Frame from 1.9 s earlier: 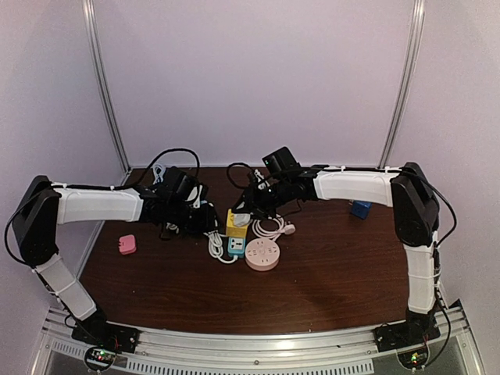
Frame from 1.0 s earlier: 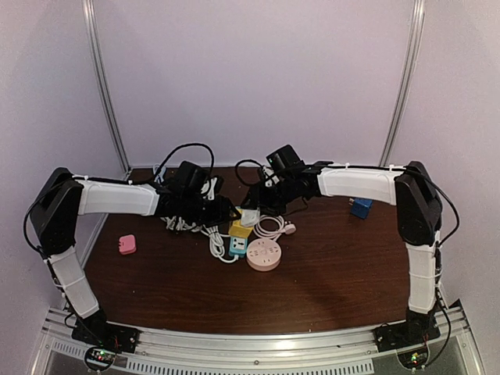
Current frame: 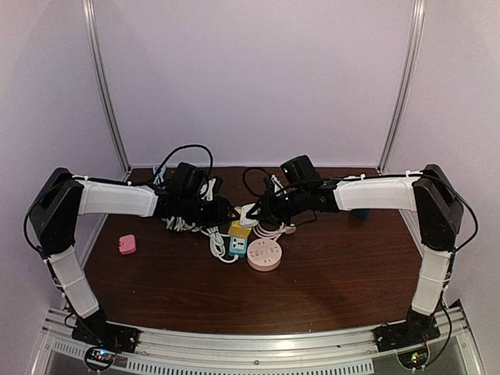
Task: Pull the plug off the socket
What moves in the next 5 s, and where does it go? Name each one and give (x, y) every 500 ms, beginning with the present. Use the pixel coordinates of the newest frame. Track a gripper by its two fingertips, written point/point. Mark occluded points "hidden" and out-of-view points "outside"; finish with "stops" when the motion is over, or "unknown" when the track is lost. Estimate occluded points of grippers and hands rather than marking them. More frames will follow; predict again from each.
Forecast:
white square plug adapter: (249, 216) (246, 213) (243, 206) (254, 202) (307, 218) (345, 237) (351, 242) stops
robot's left gripper: (228, 221)/(238, 217) (227, 221)/(237, 218) (226, 221)/(236, 217) (226, 221)/(236, 217) (225, 220)/(236, 217) (224, 221)/(235, 218) (221, 224)/(233, 221) (218, 222)/(238, 219) (224, 217)/(252, 220) (224, 222)/(243, 225) (220, 222)/(240, 225)
robot's right gripper: (248, 216)/(253, 219) (245, 215)/(248, 218) (240, 206)/(242, 208) (247, 206)/(250, 209) (307, 214)/(311, 214) (348, 235)/(354, 234) (345, 241)/(356, 239) (324, 227)/(342, 226) (301, 211)/(323, 216) (288, 204)/(307, 210) (258, 209)/(274, 217)

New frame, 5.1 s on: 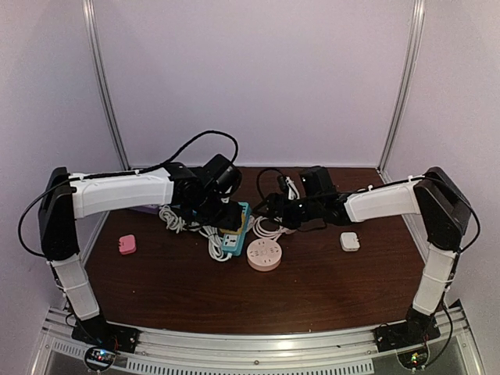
yellow cube adapter: (232, 220) (236, 223) (238, 220) (235, 210) (231, 201) (224, 200) (227, 194) (244, 188) (253, 191) (256, 191) (251, 191)
teal power strip: (237, 229) (238, 234) (241, 229) (243, 234) (245, 240) (246, 254) (246, 268) (246, 281) (250, 283) stops
round pink power socket: (264, 255) (264, 255) (264, 255) (264, 255) (264, 255) (266, 255) (266, 255) hidden (287, 237) stops
robot's left gripper: (220, 221)/(239, 224) (222, 224)/(241, 228) (223, 220)/(242, 225) (219, 219)/(238, 223) (214, 206)/(232, 208) (194, 214)/(212, 214) (219, 198)/(234, 195) (236, 195)/(250, 191) (248, 197)/(260, 191) (251, 196)/(262, 188) (241, 199)/(258, 190)
robot's right gripper: (255, 210)/(270, 219) (242, 206)/(252, 214) (240, 209)/(245, 213) (239, 208)/(243, 213) (246, 221)/(251, 225) (245, 237)/(251, 240) (241, 250)/(248, 253) (241, 259)/(259, 264) (260, 238)/(280, 245) (275, 212)/(295, 222) (276, 208)/(296, 217)

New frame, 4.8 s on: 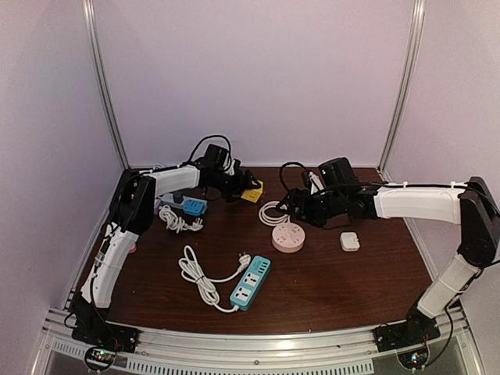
pale blue power strip: (184, 203) (184, 203) (184, 203) (184, 203) (184, 203) (184, 203) (184, 204) (186, 205) (187, 206) (216, 215) (235, 221)
bright blue flat adapter: (194, 207) (194, 207) (194, 207) (194, 207) (194, 207) (194, 207) (195, 208) (197, 208) (199, 209) (231, 219) (251, 225)
small black plug: (178, 197) (178, 197) (178, 197) (178, 197) (178, 197) (178, 197) (179, 198) (180, 199) (182, 200) (211, 210) (230, 217)
robot's left gripper: (245, 197)/(260, 187) (232, 198)/(252, 192) (203, 178)/(225, 178) (172, 180)/(188, 183) (173, 191)/(186, 194) (174, 193)/(185, 195) (173, 194)/(186, 196) (174, 196)/(184, 198) (178, 200)/(185, 201) (212, 213)/(220, 213) (227, 218)/(235, 217)
robot's right gripper: (276, 208)/(296, 217) (277, 208)/(298, 216) (278, 209)/(299, 215) (278, 210)/(299, 215) (277, 211)/(298, 217) (276, 214)/(297, 219) (275, 216)/(296, 221) (274, 216)/(295, 221) (272, 218)/(293, 224) (252, 217)/(273, 223) (242, 225)/(259, 234)

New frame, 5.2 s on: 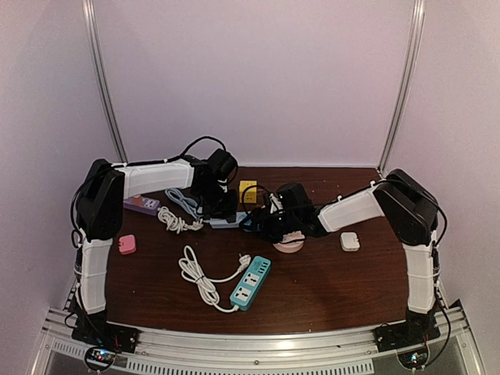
pale blue power strip: (235, 220) (235, 218) (234, 217) (234, 218) (234, 220) (234, 222) (229, 225) stops
bright blue flat adapter: (251, 224) (250, 219) (249, 215) (249, 213) (252, 205) (285, 196) hidden hidden (319, 219) (315, 218) (313, 217)
small black plug: (230, 216) (229, 215) (227, 214) (228, 214) (229, 215) (227, 217) (222, 220) stops
robot's left gripper: (227, 218)/(235, 217) (224, 217)/(232, 215) (223, 216)/(231, 213) (223, 216)/(231, 214) (226, 217)/(234, 215) (220, 219)/(228, 218) (217, 222)/(225, 223) stops
robot's right gripper: (241, 224)/(254, 233) (239, 217)/(246, 225) (240, 221)/(242, 224) (240, 221)/(242, 224) (238, 214)/(240, 217) (285, 205)/(289, 206) (318, 220)/(322, 219) (321, 224)/(331, 222) (311, 221)/(324, 218) (302, 217)/(314, 215) (250, 214)/(253, 214)

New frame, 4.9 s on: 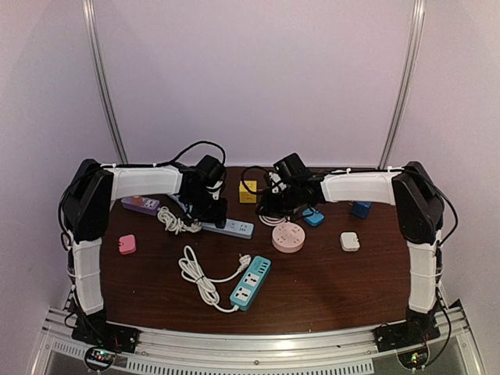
pale blue power strip: (227, 227) (230, 231) (229, 232) (228, 234) (227, 237) (231, 240) (237, 237) (238, 237) (239, 236) (240, 233) (238, 230)
small black plug: (220, 222) (223, 225) (223, 226) (223, 227) (221, 230) (225, 233) (229, 229) (231, 229) (232, 228) (232, 224) (230, 220)
robot's left gripper: (216, 224)/(224, 224) (220, 226)/(228, 227) (220, 226)/(228, 227) (219, 228)/(227, 229) (217, 229)/(226, 230) (221, 232)/(229, 234) (226, 228)/(234, 229) (228, 228)/(235, 229) (229, 227)/(236, 228) (229, 224)/(237, 225) (227, 218)/(234, 220)
robot's right gripper: (257, 213)/(260, 214) (237, 223)/(237, 223) (237, 230)/(237, 231) (237, 231)/(237, 231) (237, 229)/(237, 229) (243, 222)/(252, 223) (247, 220)/(260, 215) (243, 237)/(255, 227) (244, 241)/(258, 230) (245, 239)/(253, 232) (242, 236)/(251, 228)

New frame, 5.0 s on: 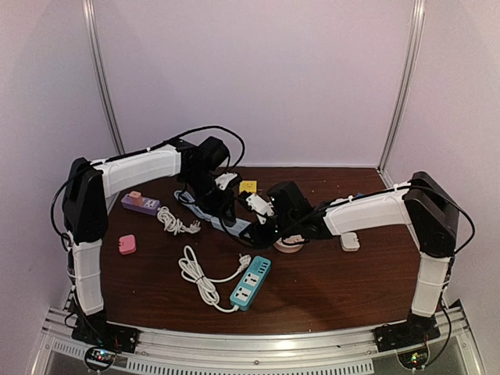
pale blue power strip: (238, 230) (238, 229) (238, 229) (240, 230) (241, 231) (247, 233) (252, 234) stops
small black plug: (230, 220) (228, 220) (229, 220) (229, 221) (230, 221) (225, 213) (218, 202) (206, 180) (197, 166) (179, 176) (179, 188)
robot's left gripper: (227, 219)/(234, 220) (225, 217)/(232, 219) (226, 218)/(233, 220) (227, 220)/(234, 223) (227, 220)/(234, 222) (224, 217)/(231, 219) (217, 208)/(225, 210) (201, 182)/(208, 181) (197, 169)/(204, 166) (176, 177)/(181, 172) (174, 191)/(185, 182)
robot's right gripper: (242, 236)/(251, 228) (241, 238)/(251, 229) (241, 238)/(251, 230) (242, 240)/(252, 232) (243, 240)/(253, 232) (241, 238)/(251, 231) (257, 246)/(267, 239) (251, 248)/(274, 235) (249, 217)/(276, 206) (253, 218)/(280, 208) (250, 219)/(276, 211)

